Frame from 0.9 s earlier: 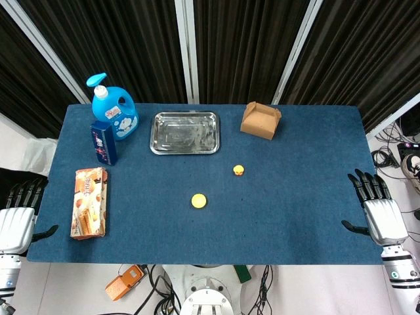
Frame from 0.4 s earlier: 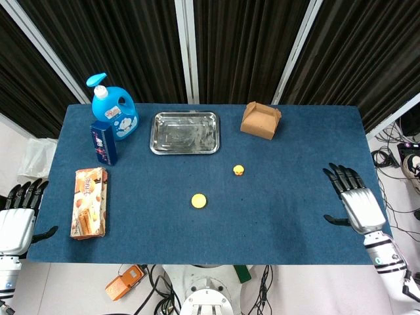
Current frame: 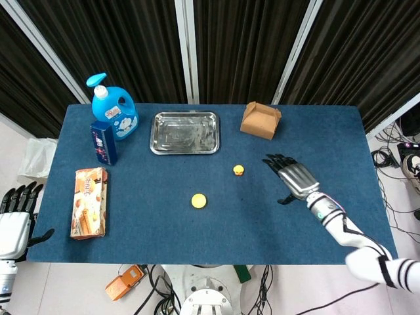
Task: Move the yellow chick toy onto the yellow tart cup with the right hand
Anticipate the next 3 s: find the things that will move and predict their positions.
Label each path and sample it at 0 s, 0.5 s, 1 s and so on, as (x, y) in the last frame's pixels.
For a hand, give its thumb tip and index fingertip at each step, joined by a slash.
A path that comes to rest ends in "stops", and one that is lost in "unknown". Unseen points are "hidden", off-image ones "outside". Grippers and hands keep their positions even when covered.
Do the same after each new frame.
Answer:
yellow chick toy: (239, 170) (239, 170) (236, 169) (218, 183) (202, 197) (198, 200) (198, 199)
left robot hand: (53, 230)/(43, 185) (49, 232)/(37, 187) (47, 233)/(34, 189) (47, 234)/(34, 190) (45, 236)/(32, 192) stops
right robot hand: (278, 201)/(263, 160) (248, 186)/(238, 159) (238, 178)/(232, 159) (221, 190)/(213, 173) (206, 204)/(195, 187) (203, 205)/(187, 186) (202, 204)/(183, 182)

